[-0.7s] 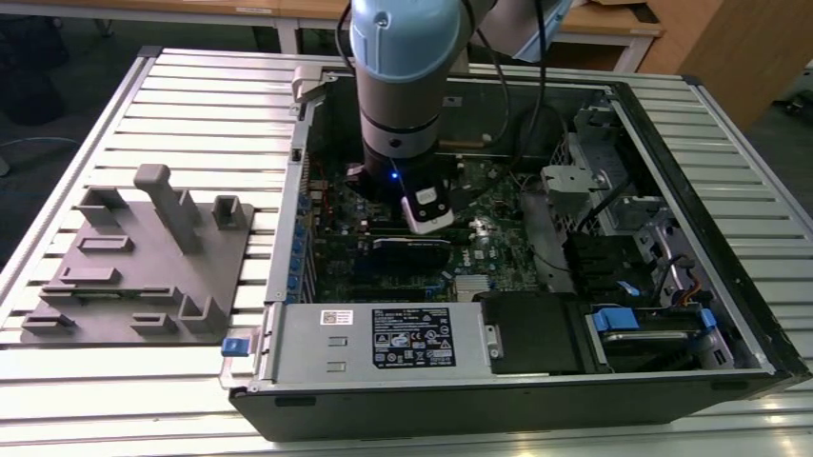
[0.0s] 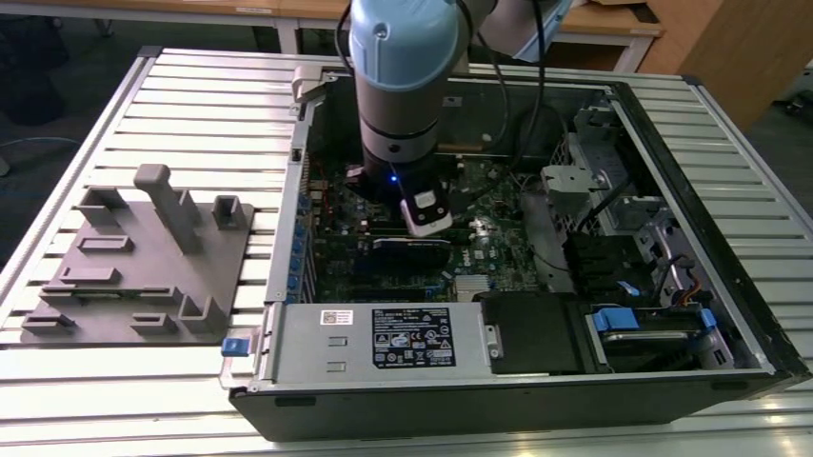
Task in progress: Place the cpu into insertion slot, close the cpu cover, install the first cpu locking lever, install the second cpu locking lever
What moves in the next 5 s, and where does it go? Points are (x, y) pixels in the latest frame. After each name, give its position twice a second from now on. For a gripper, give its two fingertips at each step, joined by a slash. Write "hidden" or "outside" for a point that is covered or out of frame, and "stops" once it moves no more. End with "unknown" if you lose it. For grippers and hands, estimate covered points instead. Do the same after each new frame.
gripper: (396, 216)/(396, 216) (396, 217)/(395, 217) (395, 217)/(395, 217) (395, 217)/(395, 217) (396, 212)/(395, 211) (397, 204)/(396, 204) (397, 199)/(397, 199) (397, 206)/(397, 206) (403, 206)/(403, 206) (415, 207)/(415, 207) (416, 202)/(416, 202)

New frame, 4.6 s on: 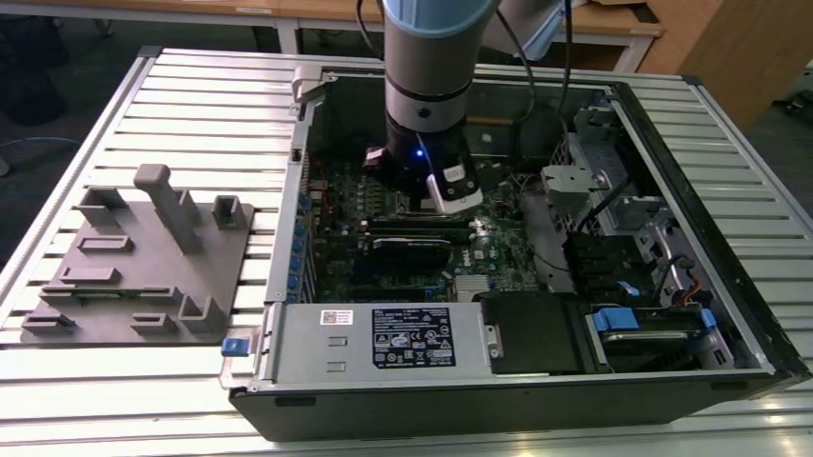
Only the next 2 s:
gripper: (416, 206)/(415, 206) (416, 201)/(416, 201) (416, 198)/(416, 198) (422, 195)/(421, 195) (426, 192)/(426, 192)

